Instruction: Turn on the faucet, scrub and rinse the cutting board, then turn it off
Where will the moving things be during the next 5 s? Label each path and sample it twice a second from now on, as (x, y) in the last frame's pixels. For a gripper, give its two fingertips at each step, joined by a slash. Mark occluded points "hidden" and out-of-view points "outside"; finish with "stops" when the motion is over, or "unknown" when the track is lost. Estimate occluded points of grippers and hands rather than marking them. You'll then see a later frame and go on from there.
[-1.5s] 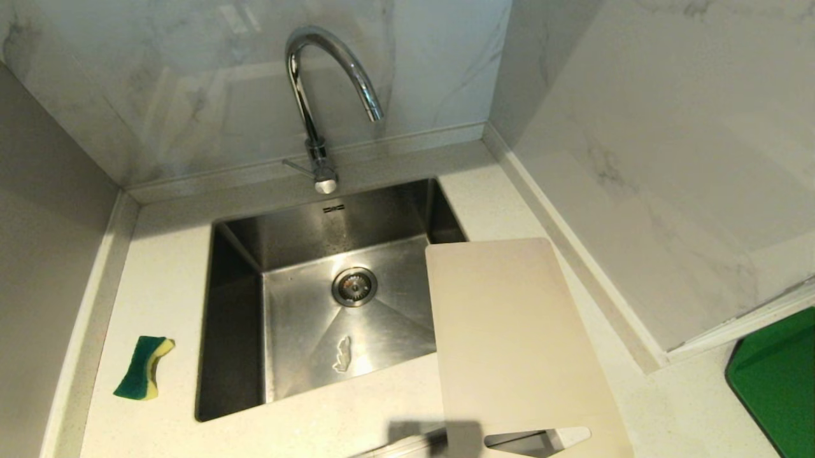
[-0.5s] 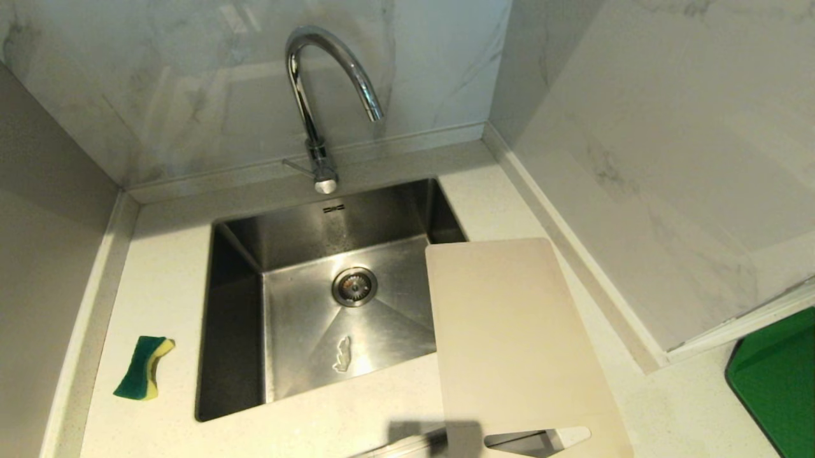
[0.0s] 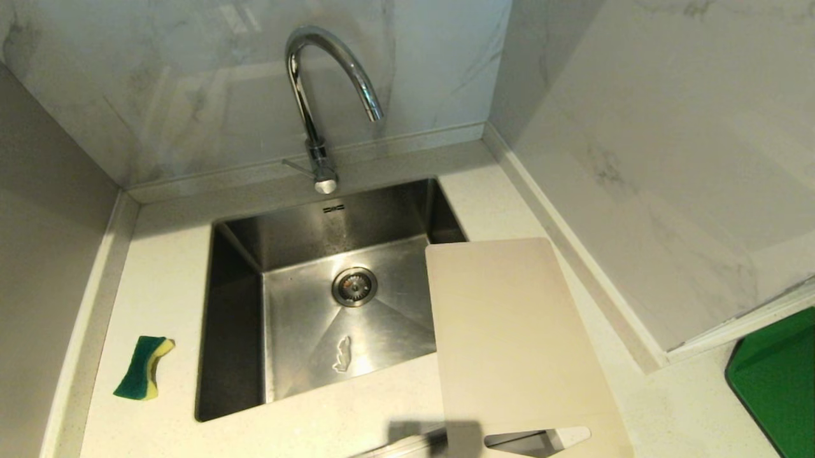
robot's left gripper: outside outside outside outside (35, 105)/(37, 105) (202, 135)/(204, 135) (238, 147)/(257, 137) (254, 161)/(286, 133) (262, 181)/(297, 144) (262, 186)/(301, 150) (257, 192)/(297, 159)

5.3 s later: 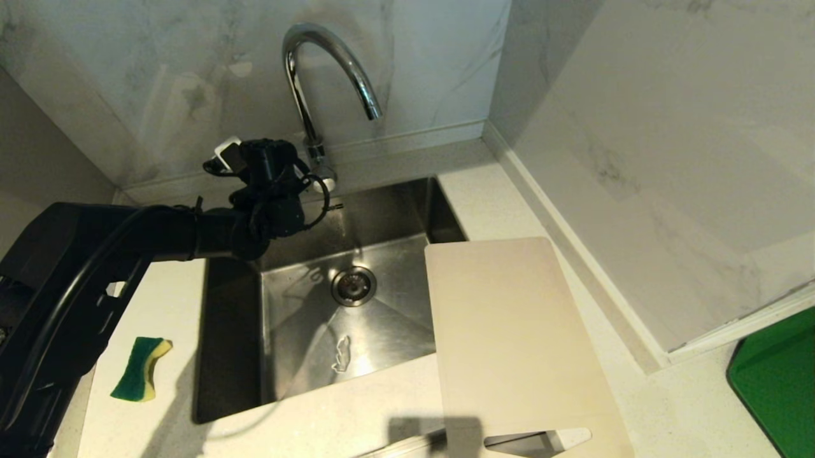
robot's left gripper: (254, 196)/(294, 164) (252, 199)/(292, 167) (253, 209)/(292, 178) (256, 216)/(295, 184) (259, 220)/(298, 187) (255, 189)/(299, 156) (195, 114)/(260, 84) (152, 159)/(193, 149) (125, 296)/(127, 296) (80, 361)/(123, 354) (86, 374)/(147, 362)

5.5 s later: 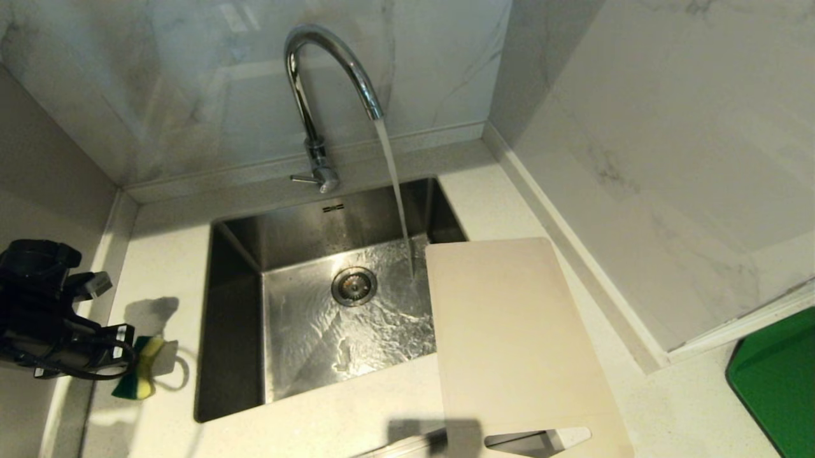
green and yellow sponge: (139, 368) (138, 368) (142, 357) (148, 346) (149, 343) (149, 343) (149, 343) (149, 343) (146, 343) (141, 340) (124, 308)
robot's left gripper: (123, 368)/(134, 366) (138, 371)/(140, 370) (134, 359)/(135, 359) (124, 347)/(126, 347) (126, 348)/(127, 348) (119, 354)/(146, 346) (116, 356)/(166, 340) (110, 356)/(167, 338) (119, 360)/(163, 345) (142, 348)/(143, 347) (135, 332)/(136, 332)

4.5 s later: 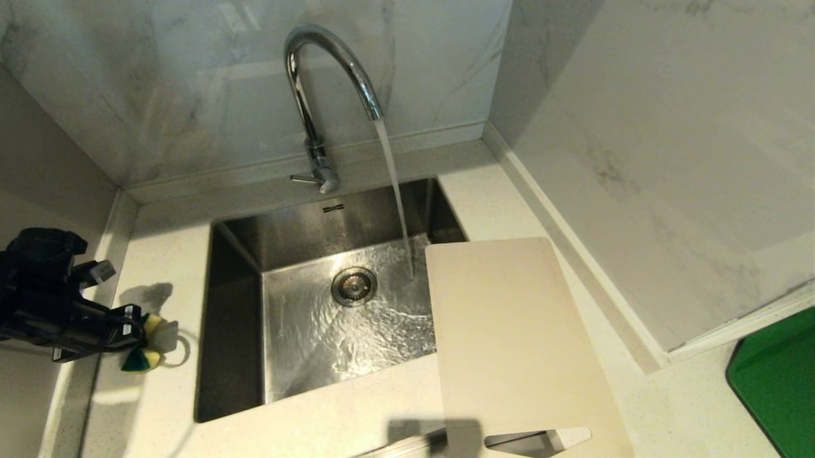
green and yellow sponge: (143, 342) (125, 310) (106, 274) (90, 218) (99, 208) (93, 214) (66, 237) hidden hidden hidden hidden
robot's left gripper: (141, 349)/(143, 348) (137, 334)/(138, 334) (104, 281)/(105, 281) (90, 224)/(91, 223) (101, 218)/(102, 218) (95, 225)/(96, 225) (79, 242)/(80, 242) outside outside outside outside

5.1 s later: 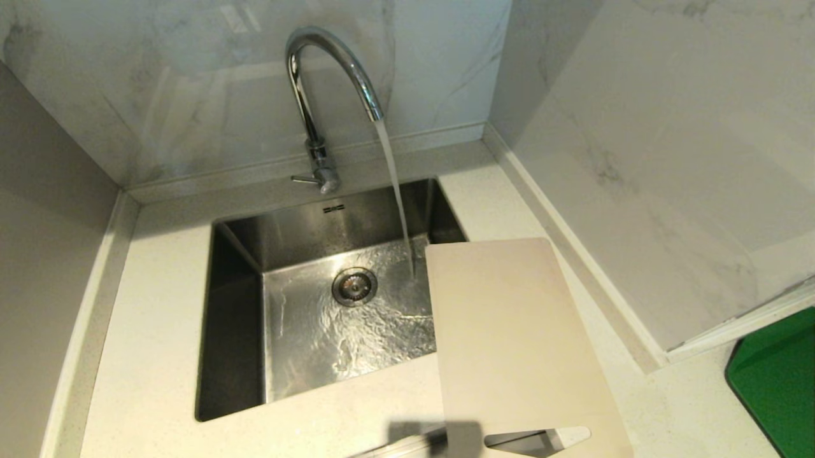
robot's right gripper: outside outside outside outside outside outside outside outside (763, 92)/(764, 92) (623, 268)/(656, 253) (579, 326)/(624, 301)

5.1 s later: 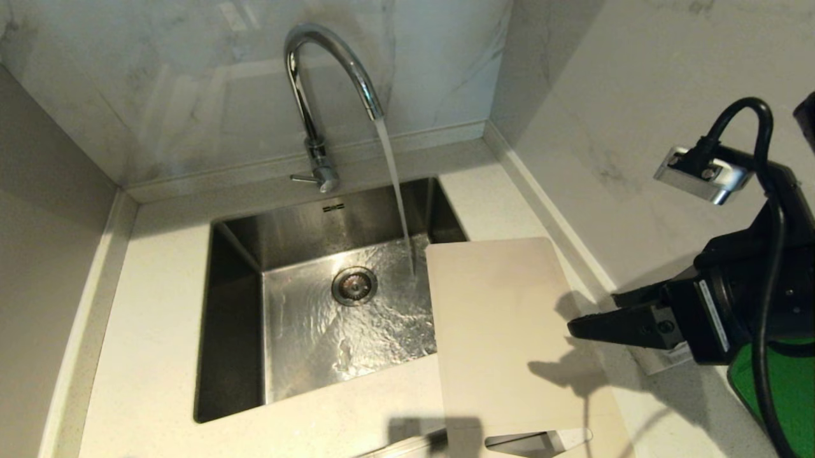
robot's right gripper: (576, 333)/(623, 306) (584, 434)/(616, 355) outside/(613, 426) outside/(593, 456) outside/(565, 453) outside/(559, 455) outside outside outside/(540, 455) outside/(542, 453) outside/(534, 456)

